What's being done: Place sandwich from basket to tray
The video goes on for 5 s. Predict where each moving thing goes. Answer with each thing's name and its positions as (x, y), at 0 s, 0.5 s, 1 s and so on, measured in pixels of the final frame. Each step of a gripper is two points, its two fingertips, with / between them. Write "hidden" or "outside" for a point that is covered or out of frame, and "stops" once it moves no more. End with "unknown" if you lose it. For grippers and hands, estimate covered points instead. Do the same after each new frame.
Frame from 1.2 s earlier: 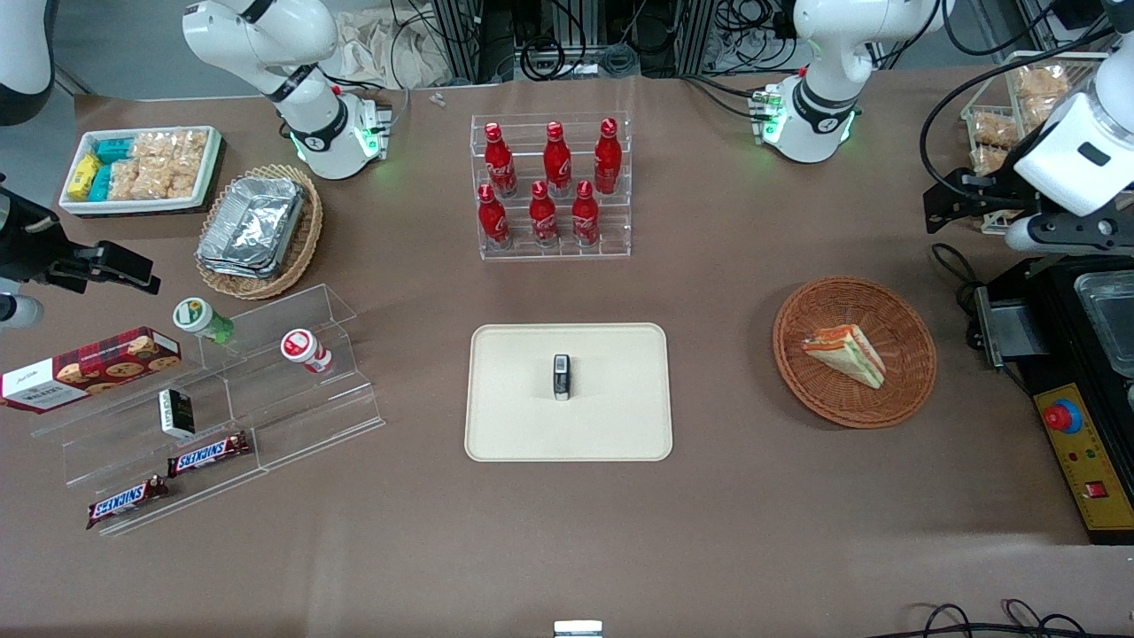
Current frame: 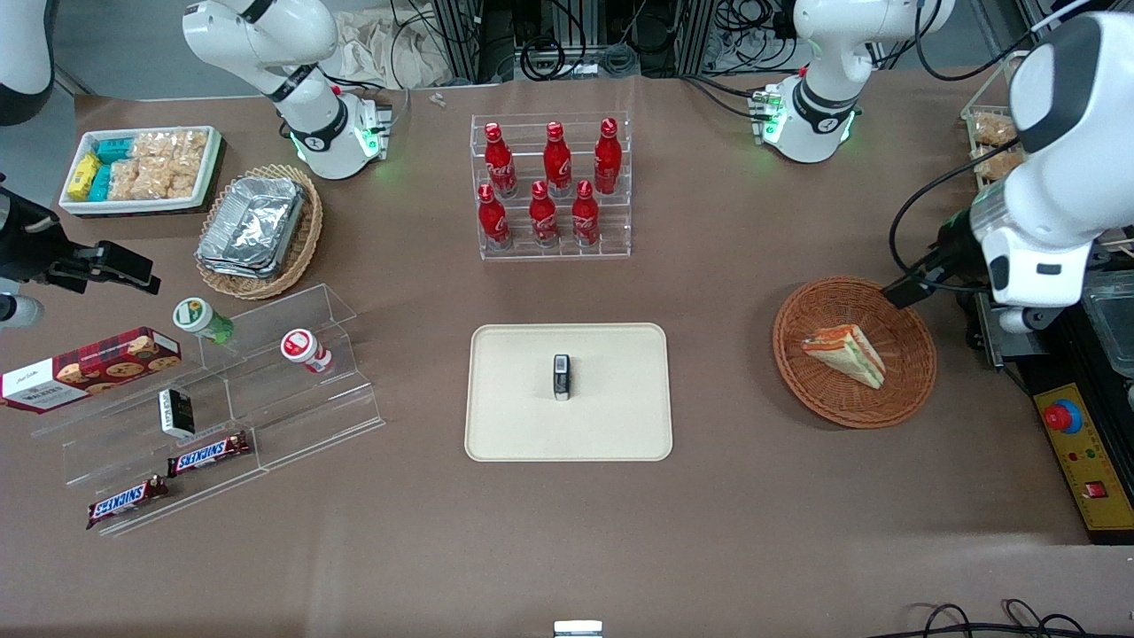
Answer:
wrapped triangular sandwich: (847, 353) (847, 353) (847, 353) (847, 353) (847, 351) (848, 346) (848, 341) (810, 335) (727, 338) (674, 359) (654, 380)
gripper: (891, 297)/(936, 255) (867, 324)/(898, 279) (851, 334)/(882, 295) (843, 338)/(874, 301) (838, 350)/(866, 315) (837, 357)/(862, 327) (844, 354)/(855, 342) (813, 319)/(822, 314) (709, 307)/(720, 306) (664, 338)/(674, 338) (647, 357)/(657, 359)

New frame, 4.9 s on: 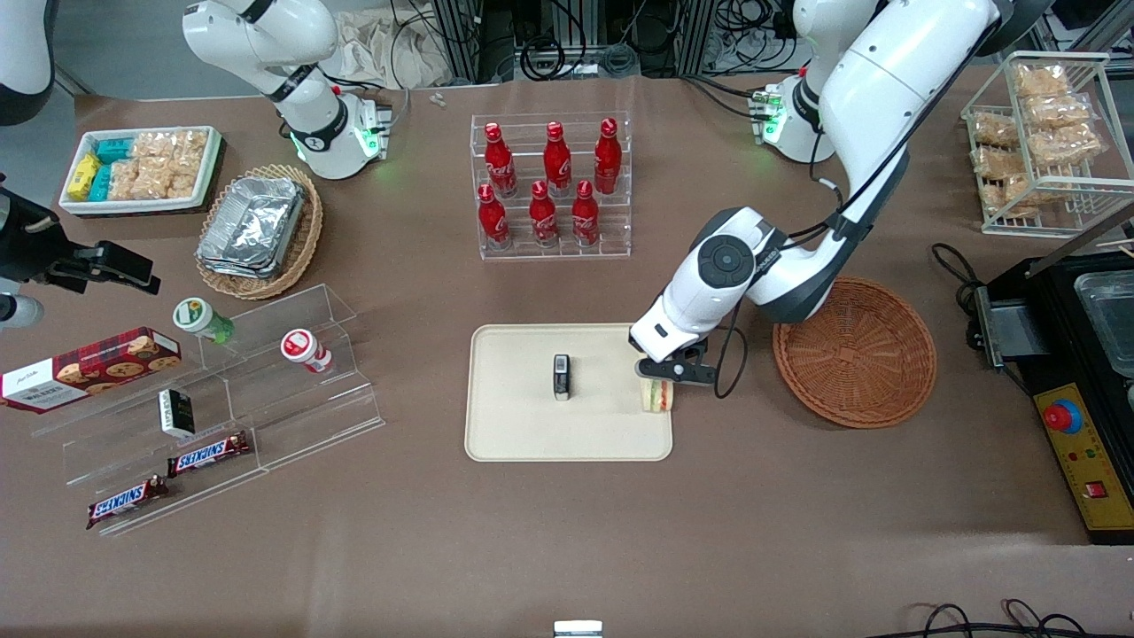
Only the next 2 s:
gripper: (651, 355)/(660, 356) (647, 360)/(656, 362) (637, 369)/(655, 371) (622, 366)/(669, 371) (668, 330)/(725, 328)

